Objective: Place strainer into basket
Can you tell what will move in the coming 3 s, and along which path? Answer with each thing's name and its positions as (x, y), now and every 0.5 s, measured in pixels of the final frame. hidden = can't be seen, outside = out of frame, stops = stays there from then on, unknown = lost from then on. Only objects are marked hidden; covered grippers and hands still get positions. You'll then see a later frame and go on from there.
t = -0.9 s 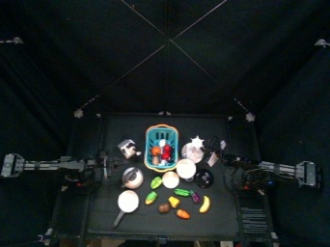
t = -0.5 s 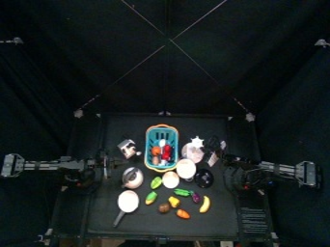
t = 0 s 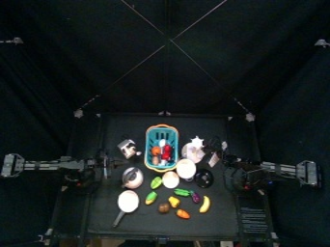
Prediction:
small white strainer: (193, 153) (193, 153) (193, 155) (191, 156) (182, 156) (173, 156) (168, 156)
robot's right gripper: (204, 150) (204, 152) (201, 157) (201, 159) (195, 159) (182, 155) (174, 149)

